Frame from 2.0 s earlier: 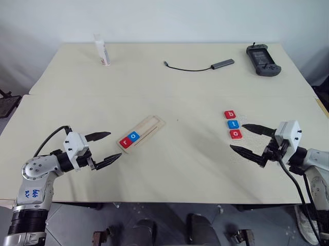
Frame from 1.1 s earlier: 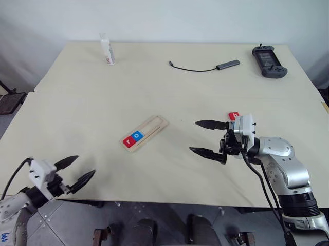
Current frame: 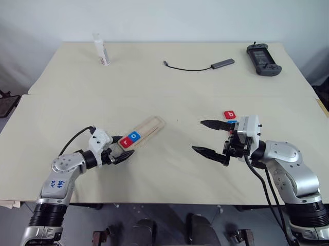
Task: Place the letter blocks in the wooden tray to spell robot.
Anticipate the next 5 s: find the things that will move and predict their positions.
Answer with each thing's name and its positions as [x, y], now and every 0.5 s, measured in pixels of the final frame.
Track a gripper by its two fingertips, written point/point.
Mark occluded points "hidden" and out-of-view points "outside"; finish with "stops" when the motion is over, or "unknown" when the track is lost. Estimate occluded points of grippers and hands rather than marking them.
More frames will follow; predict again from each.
wooden tray: [141, 134] [154, 138] [191, 149] [191, 149] [190, 149] stops
red r block: [126, 142] [138, 143] [172, 147] [173, 147] [173, 147] [170, 147] stops
blue o block: [134, 136] [147, 138] [183, 147] [184, 147] [183, 147] [181, 147] stops
left gripper: [123, 137]/[135, 150] [133, 138]/[142, 154] [170, 139]/[171, 158] [166, 139]/[167, 160] [138, 136]/[143, 158] [141, 133]/[148, 157] [146, 133]/[153, 157] [146, 134]/[154, 158] [147, 132]/[155, 156] [148, 131]/[156, 155] [152, 131]/[160, 155]
right gripper: [200, 122]/[192, 147] [205, 122]/[196, 147] [246, 146]/[233, 168] [263, 146]/[244, 163] [286, 144]/[261, 157] [271, 125]/[249, 136] [250, 117]/[232, 126] [244, 118]/[225, 127] [237, 115]/[223, 121] [229, 112]/[220, 117] [227, 115]/[220, 118]

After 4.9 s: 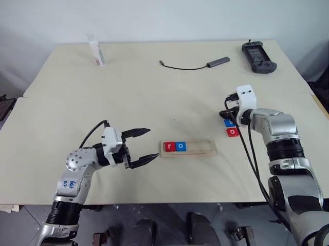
red b block: hidden hidden [237, 152] [236, 155] [235, 155] [236, 152] [213, 145] [196, 145] [194, 146] [191, 146] [188, 146]
left gripper: [151, 130]/[159, 154] [156, 134]/[162, 159] [159, 136]/[163, 161] [156, 136]/[160, 161] [154, 140]/[158, 167] [154, 141]/[158, 167] [152, 142]/[157, 168] [151, 144]/[157, 170] [150, 142]/[157, 167] [149, 139]/[157, 165] [149, 139]/[156, 164]
right gripper: [225, 111]/[219, 113] [233, 133]/[226, 135] [242, 146]/[228, 148] [252, 128]/[233, 140] [239, 141]/[237, 162] [234, 145]/[233, 158] [208, 139]/[207, 150] [191, 139]/[191, 149] [203, 134]/[201, 146] [205, 139]/[204, 144] [196, 142]/[196, 145]

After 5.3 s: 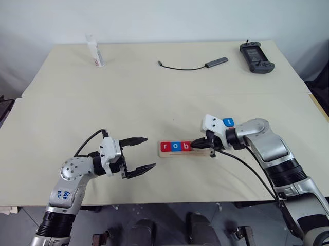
red o block: [231, 132] [234, 133] [233, 133] [233, 133] [236, 134] [235, 133] [234, 133] [238, 143] [238, 154] [237, 155] [234, 153]
left gripper: [148, 139]/[156, 164] [146, 138]/[154, 162] [146, 133]/[152, 157] [147, 132]/[154, 156] [148, 135]/[156, 158] [149, 135]/[157, 158] [151, 134]/[158, 158] [156, 135]/[162, 159] [161, 136]/[166, 161] [161, 138]/[165, 164] [161, 140]/[165, 166]
right gripper: [191, 143]/[191, 146] [221, 131]/[210, 143] [267, 139]/[244, 152] [270, 137]/[247, 145] [247, 120]/[227, 126] [245, 127]/[226, 132] [242, 133]/[226, 136] [244, 143]/[232, 146] [242, 154]/[232, 157] [246, 149]/[237, 163] [245, 142]/[240, 163]

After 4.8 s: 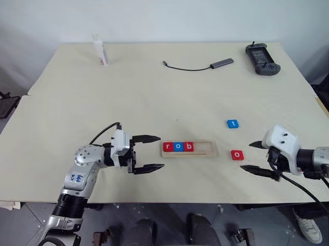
red o block: [237, 155] [232, 152] [228, 149] [200, 141] [200, 145] [202, 147] [200, 146] [198, 147] [198, 147] [193, 145] [193, 145]
left gripper: [161, 139]/[164, 165] [160, 140]/[164, 166] [158, 140]/[163, 166] [156, 139]/[161, 166] [154, 140]/[161, 167] [154, 140]/[161, 166] [154, 139]/[161, 165] [154, 139]/[161, 165] [153, 130]/[160, 154] [151, 129]/[158, 152] [152, 135]/[159, 159]
right gripper: [249, 145]/[240, 167] [240, 141]/[237, 160] [231, 142]/[229, 155] [200, 136]/[200, 147] [199, 139]/[200, 150] [208, 133]/[208, 151] [206, 145]/[206, 146] [207, 141]/[207, 143] [280, 158]/[257, 171] [259, 126]/[238, 136] [238, 120]/[224, 125]

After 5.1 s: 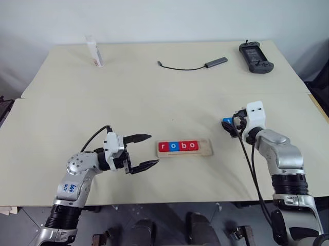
blue t block: [228, 122] [230, 131] [232, 141] [234, 152] [234, 152] [228, 148] [208, 144] [207, 144] [206, 145] stops
left gripper: [152, 136]/[159, 160] [154, 139]/[161, 163] [158, 141]/[164, 166] [161, 143]/[166, 169] [159, 143]/[164, 170] [155, 142]/[161, 169] [154, 140]/[161, 166] [154, 140]/[161, 166] [154, 140]/[161, 166] [154, 140]/[162, 165] [155, 137]/[162, 163]
right gripper: [234, 119]/[222, 122] [238, 126]/[226, 132] [244, 135]/[232, 145] [251, 144]/[238, 157] [239, 143]/[234, 158] [228, 143]/[226, 153] [208, 138]/[208, 150] [208, 140]/[208, 148] [207, 142]/[207, 146] [208, 141]/[208, 143] [206, 137]/[206, 138]

